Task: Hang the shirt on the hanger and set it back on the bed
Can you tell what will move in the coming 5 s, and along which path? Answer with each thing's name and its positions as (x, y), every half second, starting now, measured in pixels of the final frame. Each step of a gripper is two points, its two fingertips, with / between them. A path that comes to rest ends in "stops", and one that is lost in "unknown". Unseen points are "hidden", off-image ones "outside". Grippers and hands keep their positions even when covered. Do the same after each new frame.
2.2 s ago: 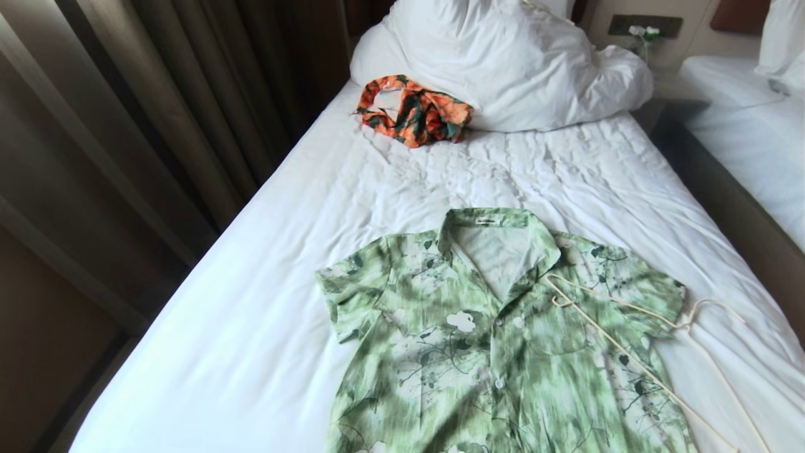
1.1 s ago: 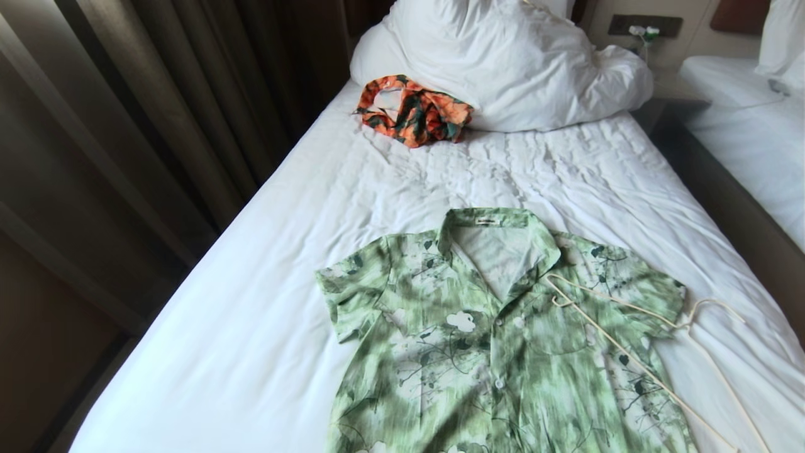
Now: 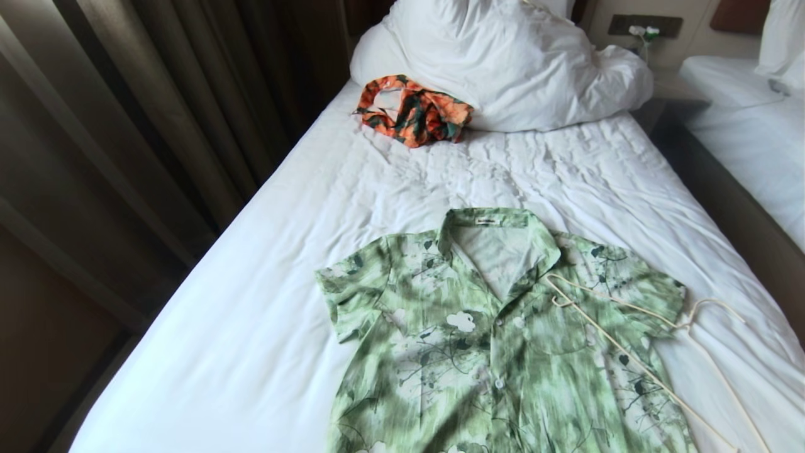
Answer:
robot's right gripper: outside outside (719, 334)/(720, 335) (701, 357)/(704, 359) (693, 354)/(719, 375) (698, 359)/(732, 388) (712, 357)/(749, 389) (708, 367)/(736, 392) (705, 376)/(718, 396) (696, 375)/(703, 394) (686, 367)/(694, 378)

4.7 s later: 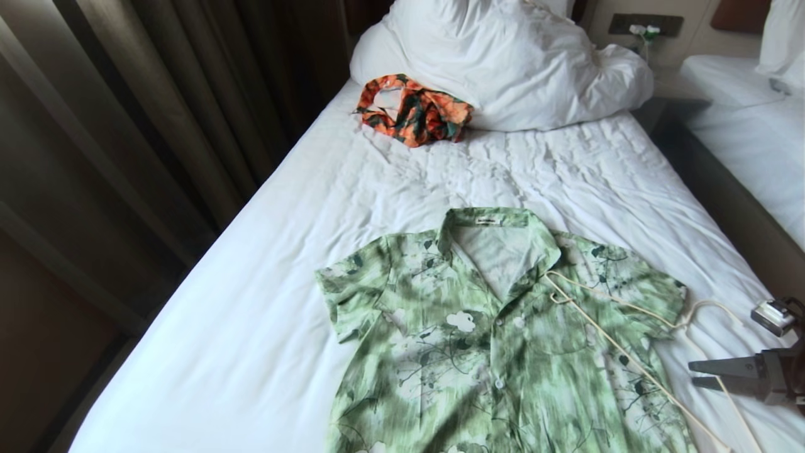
cream wire hanger: (668, 364) (668, 364) (668, 364) (668, 364) (668, 361) (677, 348) (687, 311) (674, 271) (663, 237) (650, 230) (654, 226)
robot's right gripper: (690, 370)/(697, 385) (681, 368)/(689, 376) (669, 367)/(679, 372) (668, 369)/(675, 373) (672, 370)/(673, 370) (689, 350)/(690, 350) (699, 310)/(700, 310) (681, 270)/(682, 269) (669, 237)/(669, 236) (656, 231)/(656, 230) (661, 228)/(661, 227)

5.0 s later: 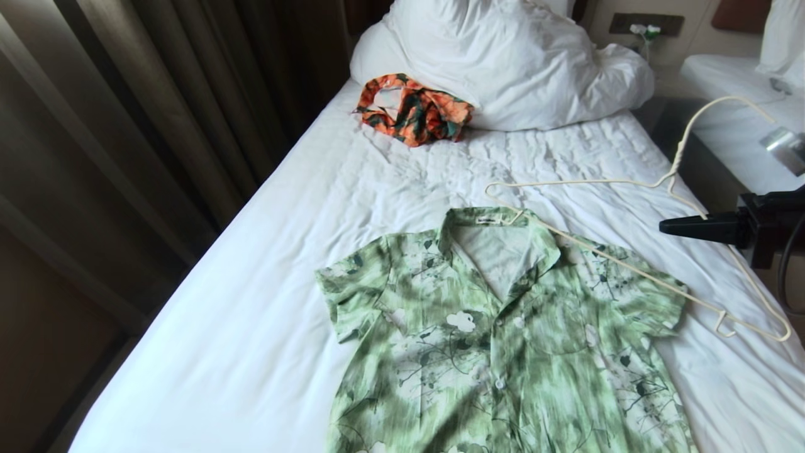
cream wire hanger: (654, 226) (656, 219) (661, 212) (662, 207) (664, 214) (664, 220) (664, 225) (665, 226) (668, 225) (659, 230) (640, 238)
robot's left gripper: outside (161, 428)/(162, 429) (289, 321)/(289, 322) (377, 277)/(378, 277) (424, 253)/(424, 253) (426, 260)/(446, 265) (429, 255)/(463, 262) (436, 250)/(475, 259) (449, 244)/(470, 249) (451, 247)/(452, 247) (451, 239)/(451, 239)
robot's right gripper: (661, 228)/(661, 227) (661, 221)/(662, 219) (666, 212)/(666, 211) (666, 207)/(667, 207) (669, 213)/(669, 213) (666, 221)/(666, 220) (664, 227)/(665, 227) (666, 228)/(666, 227) (669, 226)/(669, 225) (667, 229)/(667, 228) (641, 239)/(641, 238)

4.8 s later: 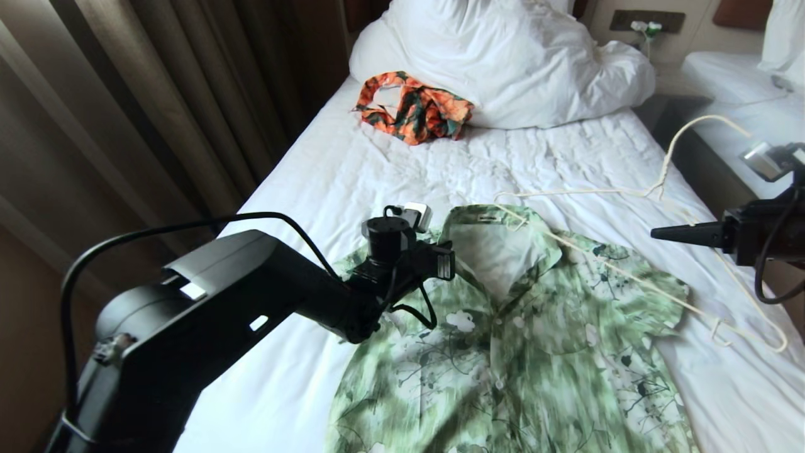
green floral shirt: (503, 344) (503, 342) (503, 341) (503, 339) (505, 337) (505, 335) (503, 338) (500, 341) (496, 350) (492, 358) (487, 362)
cream wire hanger: (650, 234) (626, 243) (601, 253) (581, 261) (578, 264) (570, 266) (552, 266) (533, 270) (522, 281) (516, 288) (500, 292)
robot's left gripper: (449, 244)/(450, 244) (458, 230)/(459, 230) (477, 217)/(478, 218) (554, 232)/(556, 232) (604, 243)/(607, 244) (612, 260)/(615, 261) (605, 277)/(607, 278) (582, 271)/(633, 295) (538, 283)/(633, 337) (477, 309)/(566, 374) (386, 280)/(388, 281)
robot's right gripper: (653, 235)/(653, 234) (623, 252)/(624, 251) (586, 268)/(586, 267) (582, 262)/(582, 261) (586, 273)/(585, 271) (577, 282)/(576, 280) (561, 285)/(560, 282) (545, 285)/(544, 282) (537, 284)/(536, 282) (531, 286)/(531, 284) (511, 297)/(510, 295)

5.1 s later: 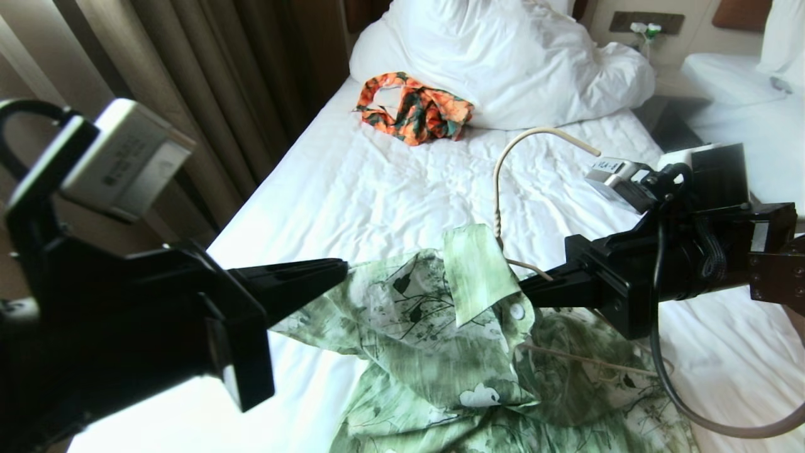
green floral shirt: (485, 362) (484, 365) (482, 368) (482, 369) (482, 369) (482, 369) (483, 370) (480, 372) (477, 374) (476, 378) (478, 384)
cream wire hanger: (494, 293) (488, 300) (483, 306) (482, 308) (483, 308) (484, 307) (484, 306) (481, 303) (476, 301) (475, 298) (474, 317)
robot's left gripper: (342, 270)/(343, 271) (296, 249)/(329, 272) (342, 236)/(402, 292) (381, 222)/(452, 288) (400, 232)/(474, 298) (411, 246)/(484, 320) (425, 261)/(488, 327) (453, 293)/(461, 301) (459, 287)/(464, 293) (466, 292)/(471, 298) (467, 309)/(472, 314)
robot's right gripper: (504, 300)/(503, 297) (496, 310)/(495, 307) (494, 319)/(492, 316) (491, 323)/(490, 319) (494, 321)/(492, 317) (496, 319)/(495, 315) (499, 311)/(498, 307) (502, 305)/(500, 301) (500, 291)/(496, 275) (536, 244)/(530, 223) (596, 206)/(595, 204)

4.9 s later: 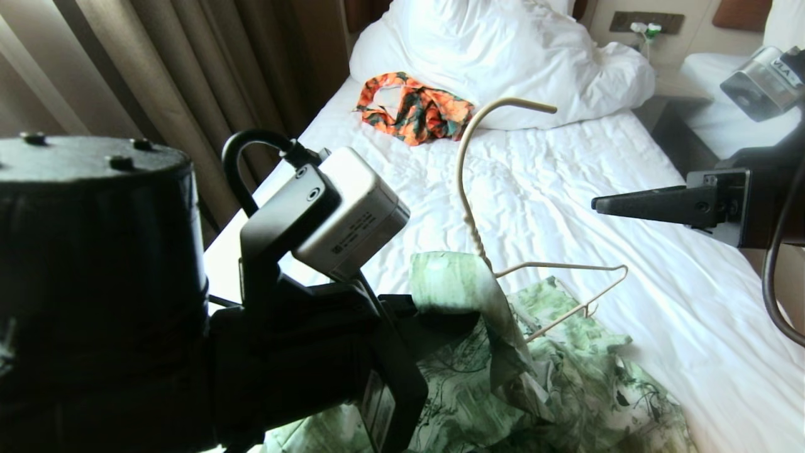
green floral shirt: (478, 384) (478, 389) (480, 399) (495, 410) (504, 416) (509, 419) stops
cream wire hanger: (475, 315) (465, 329) (467, 353) (479, 389) (498, 421) (513, 442) (517, 448) stops
robot's left gripper: (468, 309)/(472, 315) (457, 323)/(462, 329) (460, 356)/(465, 363) (468, 384)/(472, 391) (498, 412)/(502, 418) outside outside stops
robot's right gripper: (595, 206)/(592, 202) (574, 198)/(574, 199) (524, 226)/(525, 226) (514, 241)/(515, 241) (491, 292)/(491, 292) (488, 336)/(488, 335) (489, 375)/(505, 359) (481, 393)/(506, 366) (479, 415)/(506, 380) (481, 428)/(508, 387) (480, 434)/(501, 399)

